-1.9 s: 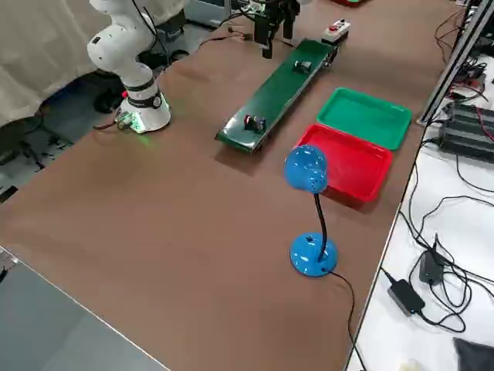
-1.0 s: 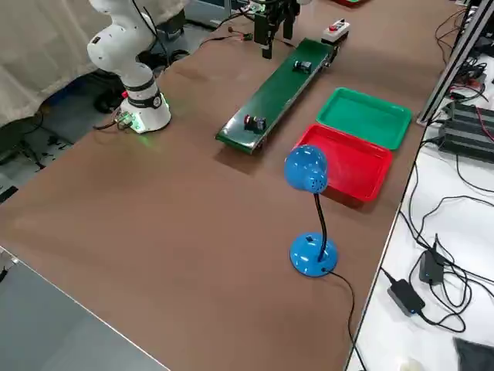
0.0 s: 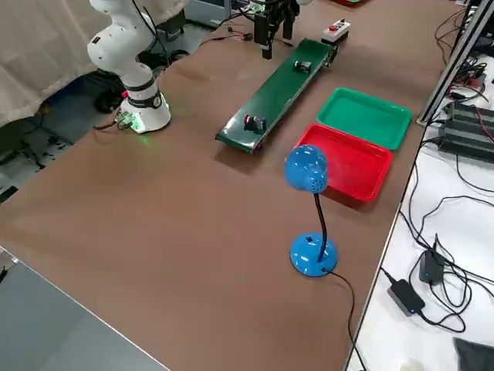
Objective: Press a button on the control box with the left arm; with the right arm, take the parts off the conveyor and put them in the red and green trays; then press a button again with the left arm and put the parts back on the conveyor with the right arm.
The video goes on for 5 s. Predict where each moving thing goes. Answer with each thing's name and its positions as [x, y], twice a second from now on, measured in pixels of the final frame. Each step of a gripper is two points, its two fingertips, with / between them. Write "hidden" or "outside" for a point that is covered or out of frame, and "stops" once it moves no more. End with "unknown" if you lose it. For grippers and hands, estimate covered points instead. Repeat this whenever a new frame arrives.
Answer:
robot's left gripper: outside [347, 6]/[347, 6] [341, 14]/[341, 14] [338, 20]/[338, 20] [336, 23]/[337, 22] [335, 25]/[335, 25] [339, 15]/[339, 15] outside outside outside outside
robot's right gripper: [269, 58]/[288, 40] [269, 58]/[288, 40] [269, 58]/[288, 40] [269, 58]/[288, 40] [269, 58]/[288, 40] [269, 58]/[288, 40] [269, 60]/[287, 42] [269, 60]/[287, 42] [266, 64]/[284, 46] [268, 82]/[281, 65] [268, 115]/[277, 98]

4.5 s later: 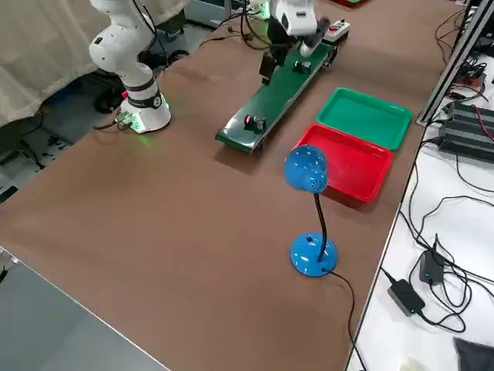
red-capped push button part: [255, 123] [255, 123] [255, 123] [255, 123] [255, 123] [255, 123] [255, 123] [275, 130] [301, 138] [322, 148] [323, 160]
robot's right gripper: [268, 82]/[281, 65] [268, 115]/[277, 98] [263, 126]/[271, 110] [260, 131]/[267, 116] [254, 132]/[262, 117] [253, 131]/[261, 117] [256, 128]/[260, 120] [263, 125]/[266, 120] [291, 119]/[294, 113] [323, 159]/[326, 153] [324, 166]/[327, 160]

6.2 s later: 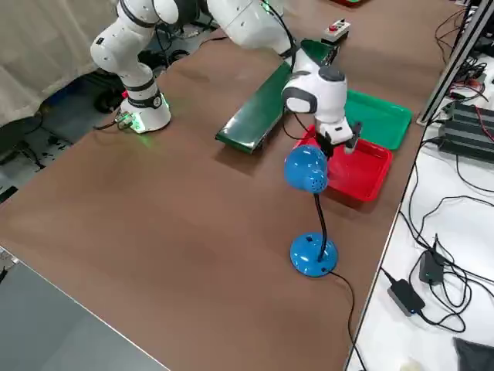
green-capped push button part: hidden hidden hidden [302, 66] [302, 66] [302, 66] [304, 67] [315, 72] [327, 76] [337, 91] [345, 106]
robot's right gripper: [323, 172]/[331, 155] [330, 121]/[338, 105] [321, 70]/[331, 58] [314, 60]/[325, 48] [305, 70]/[315, 59] [300, 68]/[310, 58] [300, 70]/[307, 63] [302, 70]/[306, 65] [323, 78]/[328, 73] [340, 96]/[345, 90] [345, 113]/[349, 107]

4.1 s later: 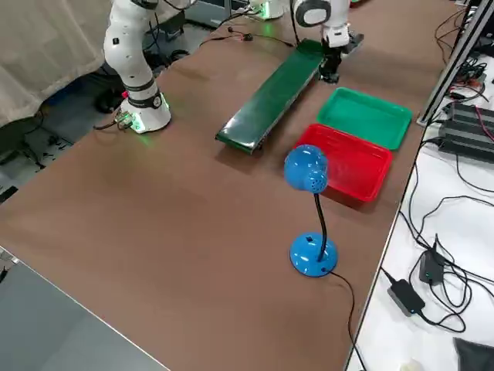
green-capped push button part: [329, 77] [339, 95] [344, 108] [342, 115] [342, 119] [343, 122] stops
robot's right gripper: [327, 81]/[332, 76] [342, 100]/[347, 94] [344, 115]/[349, 109] [340, 121]/[345, 115] [341, 124]/[346, 118] [342, 126]/[347, 119] [347, 129]/[356, 115] [354, 119]/[365, 105] [341, 92]/[353, 77] [301, 56]/[318, 40] [281, 33]/[301, 16]

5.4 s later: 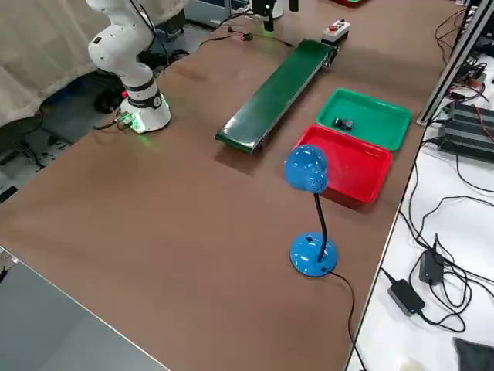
robot's left gripper: outside outside outside [343, 1]/[343, 1] [341, 14]/[341, 14] [339, 21]/[339, 21] [339, 22]/[339, 22] [352, 3]/[352, 3] outside outside outside
robot's right gripper: [272, 31]/[294, 13] [270, 34]/[292, 16] [270, 35]/[292, 17] [270, 35]/[292, 17] [268, 37]/[290, 19] [268, 39]/[290, 21] [268, 39]/[290, 21] [271, 39]/[292, 21] [292, 66]/[309, 49] [314, 109]/[325, 92] [320, 146]/[327, 129]

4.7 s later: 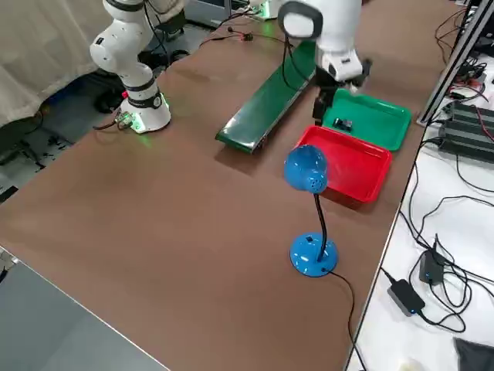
red-capped push button part: hidden hidden hidden hidden hidden hidden hidden hidden hidden [298, 124] [276, 122]
robot's right gripper: [319, 124]/[328, 106] [321, 157]/[327, 140] [324, 167]/[328, 150] [323, 174]/[327, 157] [324, 176]/[328, 159] [323, 176]/[326, 162] [322, 174]/[324, 165] [319, 170]/[321, 164] [319, 149]/[322, 143] [296, 123]/[299, 117] [270, 118]/[274, 112]

